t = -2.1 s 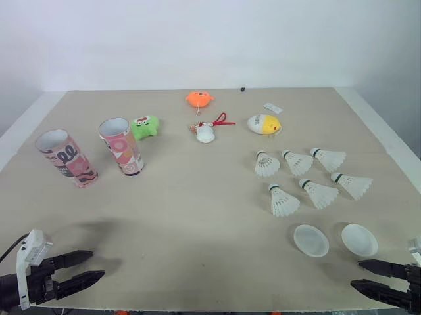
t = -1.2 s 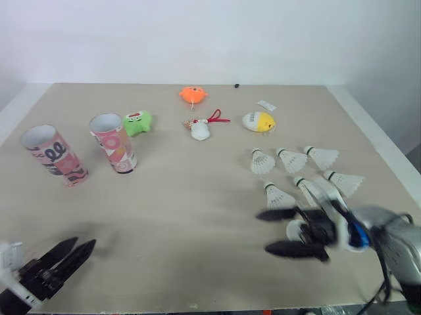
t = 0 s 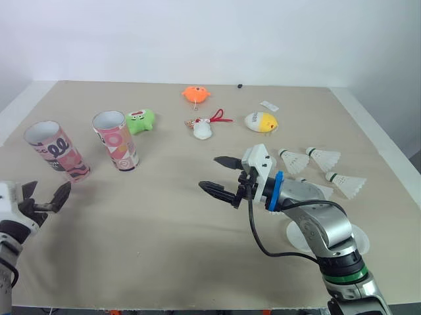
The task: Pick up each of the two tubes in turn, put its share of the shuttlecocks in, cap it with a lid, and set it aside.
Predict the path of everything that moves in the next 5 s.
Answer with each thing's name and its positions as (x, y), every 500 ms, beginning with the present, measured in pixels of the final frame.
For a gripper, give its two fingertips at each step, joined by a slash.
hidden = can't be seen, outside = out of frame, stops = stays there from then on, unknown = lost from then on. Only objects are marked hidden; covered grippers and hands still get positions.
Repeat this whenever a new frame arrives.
pink tube with dark lettering: (57, 152) (57, 151) (57, 147) (56, 146) (74, 169) (119, 201) (141, 196) (148, 199) (155, 202) (159, 208) (161, 210)
white shuttlecock: (278, 199) (278, 199) (279, 199) (279, 199) (281, 199) (283, 199) (282, 199) (281, 199) (280, 199) (254, 194) (223, 194)
left gripper: (38, 181)/(70, 182) (44, 171)/(75, 173) (58, 161)/(88, 163) (59, 158)/(87, 160) (76, 182)/(94, 192) (110, 210)/(112, 231) (124, 200)/(124, 220) (131, 203)/(132, 223) (138, 206)/(140, 227) (142, 214)/(144, 235) (143, 216)/(145, 238)
right gripper: (214, 159)/(198, 184) (217, 157)/(200, 182) (222, 156)/(203, 181) (224, 157)/(205, 181) (231, 180)/(221, 212) (254, 212)/(244, 245) (272, 215)/(249, 228) (276, 208)/(256, 217) (279, 201)/(263, 206) (254, 199)/(244, 202) (224, 192)/(220, 203)

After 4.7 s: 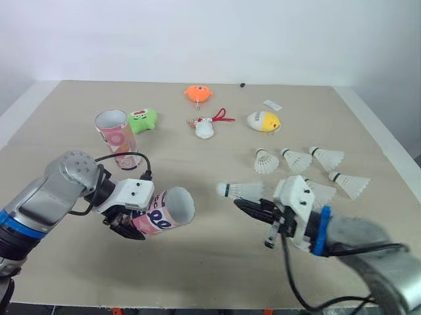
pink tube with dark lettering: (160, 211) (161, 210) (161, 208) (160, 208) (159, 209) (159, 209) (159, 209) (160, 209) (160, 209) (167, 209) (171, 209)
white shuttlecock: (241, 191) (212, 196) (182, 202) hidden hidden hidden hidden hidden hidden hidden hidden
white shuttlecock: (266, 161) (266, 162) (267, 162) (266, 161) (264, 161) (263, 160) (242, 162) (214, 184) (189, 196) (179, 204) hidden
white shuttlecock: (318, 192) (318, 192) (319, 192) (318, 192) (316, 191) (316, 191) (319, 192) (321, 193) (321, 193) (323, 194) (330, 195)
white plastic lid: (305, 236) (306, 235) (306, 235) (305, 234) (305, 234) (305, 234) (307, 235) (308, 236) (308, 236) (309, 237) (318, 242)
left gripper: (143, 217)/(145, 239) (143, 216)/(145, 237) (143, 214)/(145, 235) (142, 214)/(145, 236) (142, 215)/(145, 236) (142, 215)/(145, 236) (143, 215)/(146, 237) (145, 215)/(147, 237) (145, 215)/(148, 236) (149, 215)/(151, 236) (155, 215)/(157, 237)
right gripper: (241, 198)/(234, 201) (213, 189)/(211, 204) (186, 179)/(189, 206) (222, 173)/(213, 193) (264, 167)/(243, 176) (264, 161)/(251, 165) (243, 168)/(236, 171) (217, 191)/(212, 198) (193, 203)/(189, 211) (185, 188)/(198, 219) (289, 184)/(279, 199)

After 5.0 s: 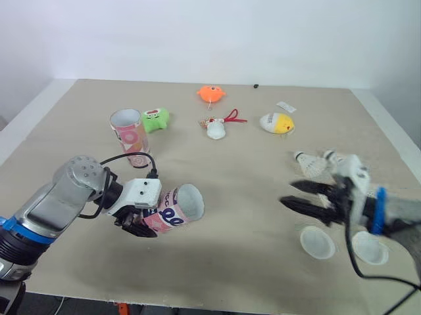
white shuttlecock: (330, 195) (331, 195) (332, 196) (325, 189) (234, 188) (198, 192) (184, 203) (184, 203) (180, 204) (177, 205) (180, 203)
right gripper: (289, 184)/(279, 199) (308, 192)/(294, 202) (327, 200)/(310, 204) (324, 196)/(318, 199) (241, 194)/(236, 201) (204, 198)/(201, 205) (198, 182)/(216, 220) (193, 197)/(197, 207) (181, 201)/(183, 206) (170, 202)/(172, 206) (184, 187)/(186, 191)

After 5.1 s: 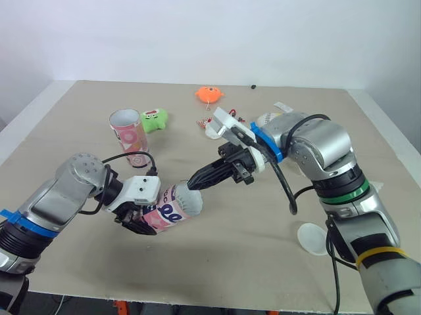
pink tube with dark lettering: (170, 207) (170, 207) (172, 207) (190, 201) (207, 195) (224, 190) (221, 203) (223, 209) (224, 210) (227, 208) (228, 207)
white shuttlecock: (180, 203) (178, 203) (182, 201) (196, 194) (211, 187) (226, 180) (222, 195) (223, 203) (224, 203) (228, 201) (230, 199)
white plastic lid: (314, 240) (314, 240) (317, 240) (317, 241) (318, 241) (318, 242) (318, 241) (317, 240) (317, 240) (318, 239) (294, 194)
left gripper: (155, 213)/(157, 234) (155, 213)/(157, 234) (157, 212)/(160, 234) (181, 208)/(184, 230) (205, 204)/(208, 226) (229, 199)/(232, 222) (226, 211)/(229, 233) (227, 215)/(230, 238) (228, 215)/(231, 238) (231, 214)/(232, 237) (232, 213)/(234, 236)
right gripper: (187, 184)/(189, 188) (172, 201)/(174, 205) (182, 187)/(184, 191) (217, 182)/(218, 186) (252, 178)/(253, 181) (287, 173)/(287, 177) (314, 210)/(311, 216) (324, 212)/(314, 230) (318, 219)/(311, 238) (314, 224)/(312, 228) (293, 175)/(291, 180)

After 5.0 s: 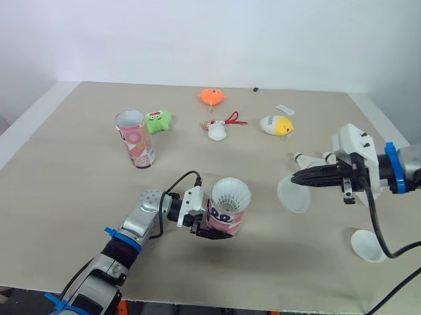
pink tube with dark lettering: (228, 207) (224, 206) (222, 206) (222, 205) (222, 207) (221, 209) (220, 209) (217, 208) (215, 205) (212, 203) (212, 202)
white plastic lid: (294, 194) (251, 186) (229, 186) (226, 190) (225, 192) (224, 194) (223, 195) (220, 192) (217, 190) (214, 187) (214, 187)
left gripper: (232, 213)/(234, 236) (228, 214)/(229, 237) (227, 213)/(226, 236) (226, 213)/(225, 236) (225, 215)/(224, 238) (223, 217)/(222, 240) (222, 217)/(221, 240) (221, 216)/(220, 238) (211, 210)/(211, 236) (199, 203)/(199, 233) (190, 199)/(191, 233)
right gripper: (293, 175)/(291, 180) (240, 171)/(240, 176) (216, 171)/(217, 175) (211, 174)/(213, 179) (207, 163)/(214, 179) (202, 147)/(215, 178) (213, 183)/(217, 192) (213, 190)/(215, 193) (230, 194)/(233, 209) (254, 200)/(256, 229) (249, 203)/(247, 237)

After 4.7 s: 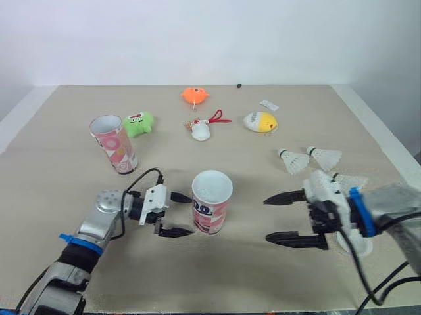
pink tube with dark lettering: (211, 201) (213, 202) (219, 195) (247, 161) (275, 127) (415, 136) (412, 160) (413, 167) (413, 171) stops
white plastic lid: (212, 186) (214, 187) (223, 179) (258, 138) (294, 97) hidden hidden hidden hidden hidden hidden
left gripper: (195, 201)/(195, 232) (187, 198)/(188, 233) (182, 195)/(183, 234) (185, 195)/(187, 232) (188, 194)/(190, 231) (220, 156)/(233, 187) (228, 153)/(242, 182) (230, 152)/(244, 181) (230, 151)/(245, 179) (213, 159)/(228, 184) (167, 172)/(186, 189)
right gripper: (263, 202)/(265, 238) (239, 204)/(235, 237) (224, 200)/(214, 229) (242, 171)/(231, 192) (259, 142)/(247, 154) (402, 141)/(385, 149) (398, 167)/(379, 175) (407, 169)/(380, 174) (411, 171)/(383, 179) (388, 176)/(363, 186) (308, 170)/(294, 185)

